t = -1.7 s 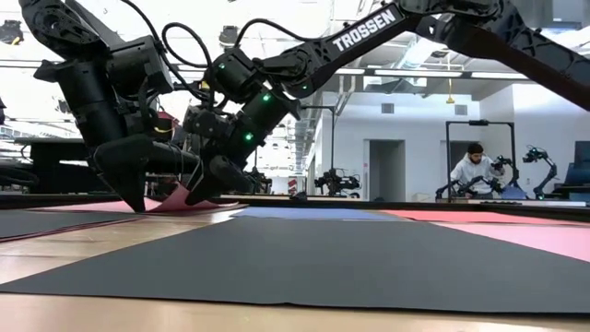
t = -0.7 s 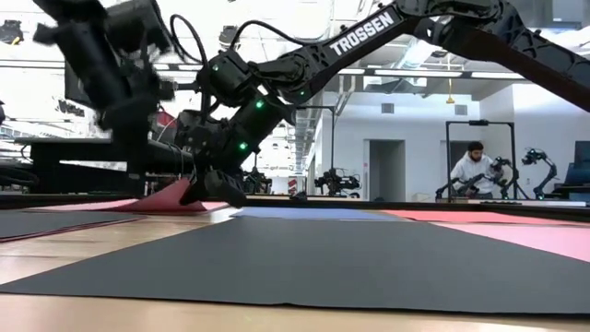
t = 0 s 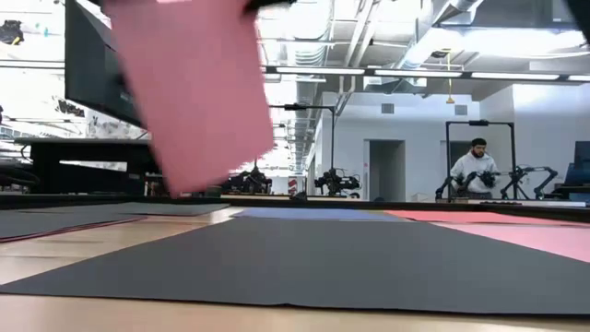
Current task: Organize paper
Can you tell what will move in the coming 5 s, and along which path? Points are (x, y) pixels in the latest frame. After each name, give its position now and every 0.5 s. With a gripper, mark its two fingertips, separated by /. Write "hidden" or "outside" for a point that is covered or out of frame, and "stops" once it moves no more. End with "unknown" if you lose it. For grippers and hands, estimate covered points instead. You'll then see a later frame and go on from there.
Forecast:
pink paper sheet: (194, 83) (351, 55) (478, 38) (474, 61) (481, 63) (484, 64) (495, 75) (504, 90) (504, 101) (494, 101) (441, 98)
robot's left gripper: (183, 27)/(183, 27) (202, 14)/(202, 14) (255, 20)/(255, 20) (288, 16)/(287, 12) (327, 43)/(328, 23) (366, 44)/(368, 22) (376, 8)/(376, 7) outside outside outside outside
robot's right gripper: (240, 11)/(240, 11) outside outside outside outside outside outside outside outside outside outside

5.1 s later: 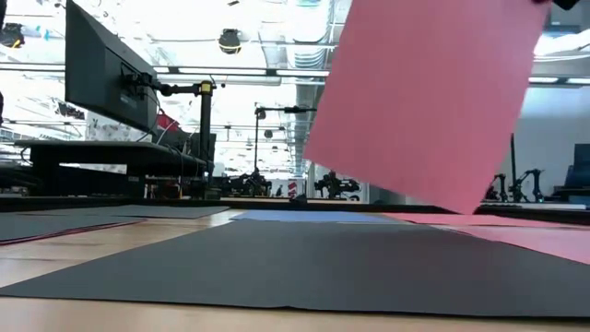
pink paper sheet: (429, 97) (468, 111) (491, 114) (514, 118) (548, 124) (557, 125) (521, 251) stops
black paper sheet: (318, 266) (324, 264) (332, 260) (339, 255) (339, 255) (339, 255) (339, 255) (339, 255) (336, 255) (306, 261) (294, 261)
robot's left gripper: outside outside outside outside (410, 91)/(406, 87) (358, 161)/(353, 158) (349, 168)/(343, 163) (326, 186)/(322, 180) (276, 233)/(273, 229) (218, 257)/(211, 253) (234, 186)/(228, 177)

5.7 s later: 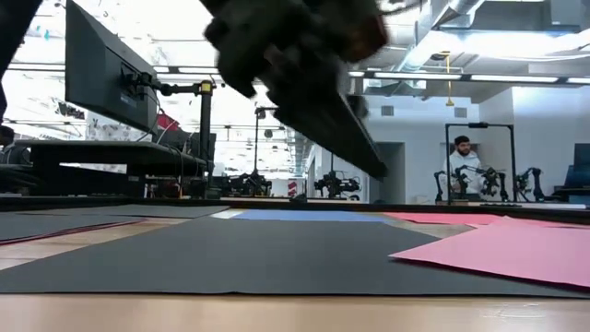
pink paper sheet: (518, 251) (518, 251) (518, 251) (509, 251) (494, 253) (480, 257) (478, 257) (481, 258) (485, 260) (514, 260) (553, 255)
pink paper sheet: (546, 238) (546, 238) (546, 238) (541, 239) (533, 241) (525, 244) (518, 247) stops
robot's left gripper: (388, 174)/(382, 170) (448, 193)/(445, 191) (417, 206)/(415, 207) (400, 215)/(397, 215) (377, 210)/(372, 209) (397, 157)/(394, 154) (301, 192)/(295, 192) (293, 206)/(287, 206) stops

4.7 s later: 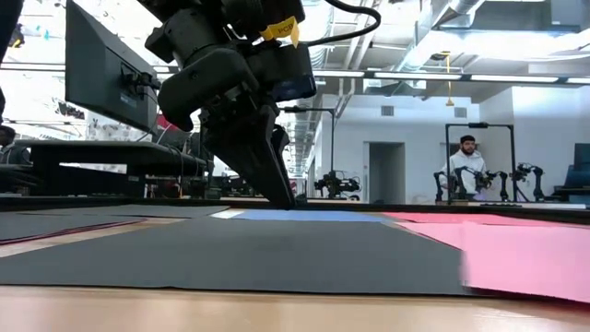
pink paper sheet: (533, 259) (553, 255) (553, 255) (553, 255) (550, 257) (549, 248) (548, 241) (545, 241) (541, 242) stops
black paper sheet: (267, 259) (267, 259) (267, 259) (267, 259) (267, 259) (267, 259) (261, 262) (251, 269) (240, 276) (230, 275) (225, 272)
pink paper sheet: (516, 247) (516, 247) (516, 247) (516, 247) (516, 247) (515, 247) (513, 247) (510, 247) (508, 246) stops
robot's left gripper: (291, 206)/(286, 205) (291, 206)/(286, 205) (291, 207)/(286, 206) (293, 205)/(288, 204) (299, 201)/(294, 200) (300, 200)/(295, 198) (314, 191)/(308, 191) (354, 158)/(352, 155) (283, 257)/(275, 260) (300, 193)/(293, 193) (383, 143)/(382, 143)

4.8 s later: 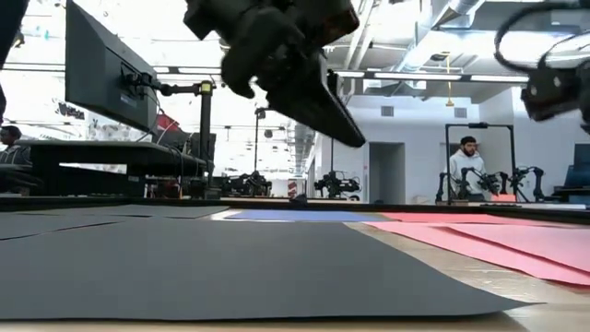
pink paper sheet: (538, 242) (538, 242) (537, 243) (535, 249) (533, 255) (525, 251) stops
pink paper sheet: (504, 246) (504, 246) (503, 249) (502, 256) (510, 257) (507, 251) (502, 254) (503, 255) (510, 254) stops
robot's left gripper: (364, 143)/(360, 143) (389, 188)/(389, 190) (385, 228)/(383, 230) (391, 230)/(387, 231) (403, 226)/(401, 227) (396, 210)/(393, 210) (366, 219)/(363, 218) (361, 221)/(361, 219) (366, 253)/(367, 253) (374, 251)/(376, 251) (380, 247)/(382, 246)
robot's right gripper: outside (579, 193)/(577, 196) outside outside outside outside outside outside outside outside outside

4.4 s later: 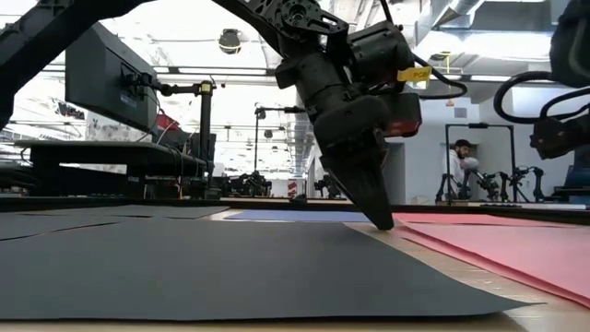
robot's left gripper: (372, 252)/(373, 252) (379, 250)/(381, 250) (372, 226)/(373, 225) (375, 215)/(376, 213) (365, 219)/(366, 217) (365, 232)/(367, 230) (372, 232)/(374, 231) (380, 230)/(383, 228) (378, 228)/(381, 226) (366, 227)/(367, 224) (426, 219)/(430, 215)
robot's right gripper: outside outside outside outside outside outside outside (583, 234)/(587, 231) (583, 220)/(586, 217) outside outside

